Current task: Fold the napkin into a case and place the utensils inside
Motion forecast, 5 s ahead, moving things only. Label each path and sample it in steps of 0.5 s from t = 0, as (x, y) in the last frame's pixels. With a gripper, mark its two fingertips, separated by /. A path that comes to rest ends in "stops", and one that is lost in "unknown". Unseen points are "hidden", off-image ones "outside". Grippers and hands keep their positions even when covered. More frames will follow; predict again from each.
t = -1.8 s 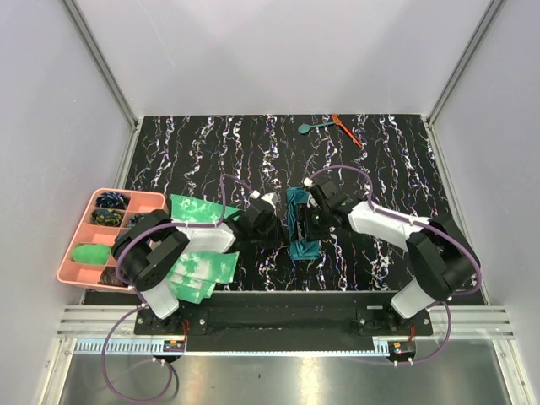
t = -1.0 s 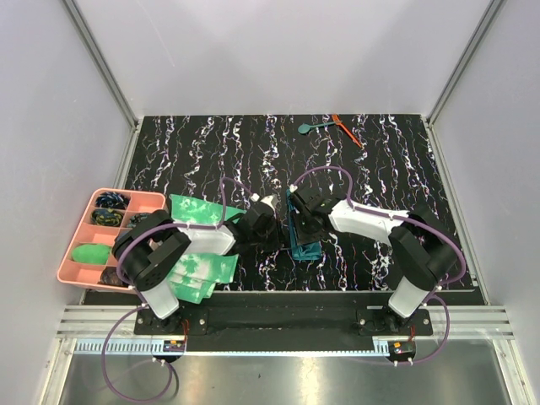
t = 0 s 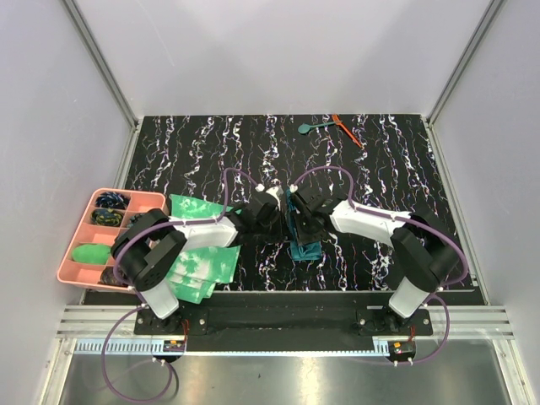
teal napkin: (303, 225) (303, 225) (304, 225) (303, 226) (301, 226) (301, 226) (301, 229) (300, 235) stops
robot's left gripper: (293, 239)/(293, 239) (292, 242)/(292, 242) (295, 243)/(295, 243) (296, 244)/(296, 244) (287, 237)/(288, 237) (303, 220)/(303, 219) (296, 223)/(297, 223) (292, 230)/(293, 230) (286, 226)/(296, 225) (271, 202)/(284, 201) (272, 209)/(282, 209)
robot's right gripper: (299, 244)/(304, 243) (302, 244)/(302, 244) (300, 238)/(300, 238) (297, 242)/(297, 242) (294, 244)/(294, 244) (294, 245)/(294, 245) (302, 245)/(311, 246) (306, 253)/(307, 253) (312, 253)/(313, 253) (300, 227)/(306, 227) (297, 221)/(303, 221)

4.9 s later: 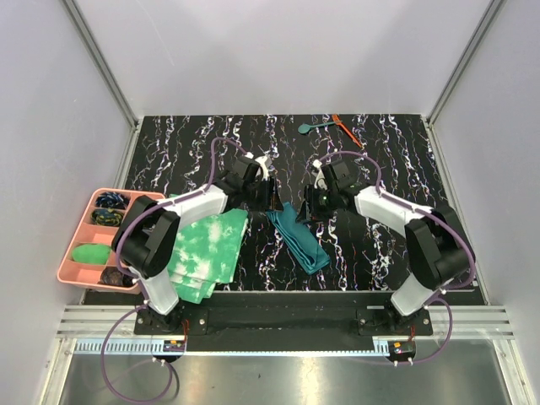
robot's left gripper: (272, 209)/(282, 209) (274, 210)/(279, 210) (275, 208)/(276, 207) (269, 212)/(275, 211) (269, 212)/(270, 212) (267, 214)/(270, 213) (266, 211)/(273, 208) (267, 213)/(271, 211) (273, 208)/(273, 208) (277, 205)/(277, 205) (278, 205)/(278, 205)
robot's right gripper: (297, 221)/(303, 222) (292, 220)/(296, 220) (286, 217)/(293, 216) (278, 216)/(284, 215) (276, 220)/(281, 219) (276, 219)/(277, 219) (273, 220)/(273, 220) (271, 221)/(271, 221) (274, 226)/(276, 225) (276, 217)/(282, 216) (276, 213)/(284, 211)

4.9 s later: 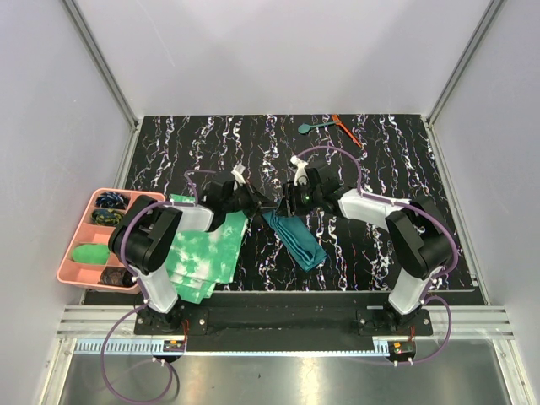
robot's left gripper: (278, 205)/(278, 205) (279, 204)/(279, 204) (279, 206)/(279, 206) (268, 211)/(274, 207) (270, 212)/(276, 212) (269, 217)/(274, 217) (272, 215)/(272, 215) stops
robot's right gripper: (277, 214)/(284, 212) (276, 212)/(282, 210) (278, 213)/(278, 213) (282, 215)/(282, 215) (284, 217)/(284, 217) (284, 218)/(284, 218) (283, 219)/(283, 219) (280, 222)/(280, 222) (274, 223)/(274, 223) (276, 223)/(278, 223) (279, 220)/(285, 221)

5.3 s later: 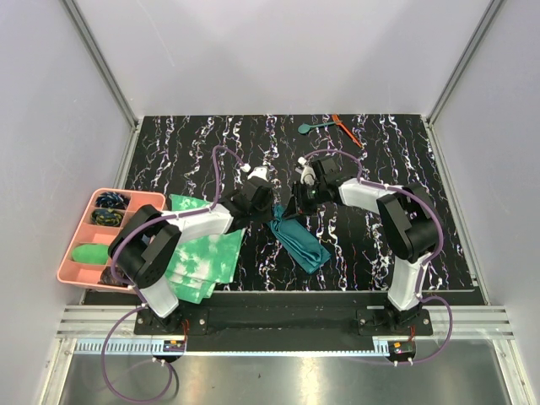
robot's right gripper: (283, 217)/(285, 218) (281, 219)/(281, 219) (272, 219)/(272, 219) (271, 219)/(273, 220) (275, 215)/(278, 218) (280, 217)/(284, 220) (280, 215)/(280, 215) (272, 219)/(272, 219) (269, 220)/(269, 220) (273, 223)/(273, 223) (267, 220)/(267, 220)

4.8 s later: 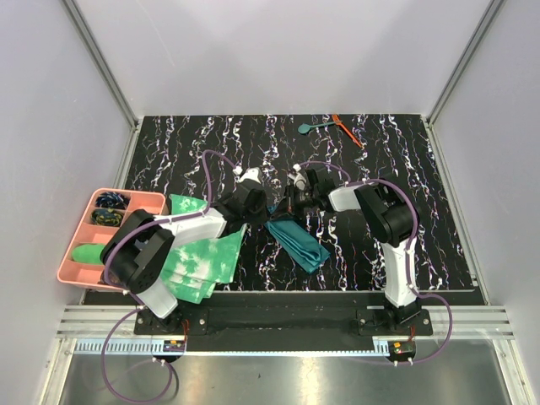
teal napkin: (297, 241) (294, 242) (294, 241) (294, 241) (295, 240) (293, 240) (291, 241) (291, 241) (291, 242) (290, 245) (282, 245)
robot's left gripper: (270, 215)/(270, 215) (270, 216)/(270, 216) (264, 217)/(266, 216) (267, 213)/(269, 213) (271, 220)/(271, 220) (265, 214)/(274, 213) (228, 194)/(242, 187) (208, 205)/(223, 196) (208, 208)/(223, 199) (208, 209)/(224, 200) (215, 213)/(231, 206)
robot's right gripper: (270, 219)/(270, 219) (262, 222)/(263, 222) (270, 220)/(272, 222) (280, 222)/(282, 223) (302, 249)/(304, 250) (301, 253)/(308, 254) (283, 239)/(302, 232) (278, 248)/(294, 238) (283, 253)/(293, 245) (289, 247)/(289, 247) (270, 239)/(270, 239)

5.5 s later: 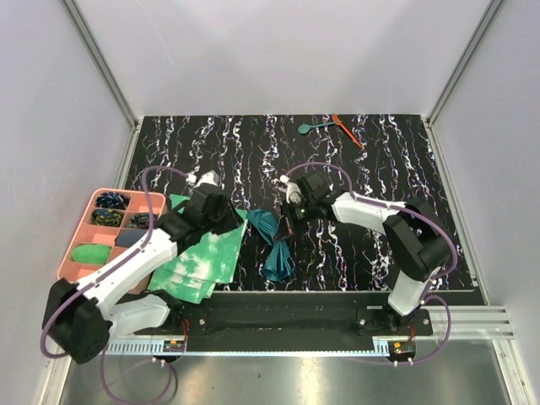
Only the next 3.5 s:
teal napkin: (274, 244) (283, 245) (282, 244) (283, 244) (284, 245) (285, 245) (289, 244) (294, 243)
robot's left gripper: (237, 222)/(243, 221) (254, 238)/(259, 237) (254, 232)/(267, 227) (260, 227)/(276, 217) (267, 224)/(276, 218) (270, 218)/(270, 218) (278, 211)/(278, 211) (292, 207)/(292, 207)
robot's right gripper: (276, 240)/(276, 240) (285, 243)/(285, 243) (285, 240)/(285, 240) (285, 240)/(285, 240) (286, 240)/(286, 240) (284, 243)/(284, 243) (278, 245)/(279, 245) (305, 247)/(313, 254)

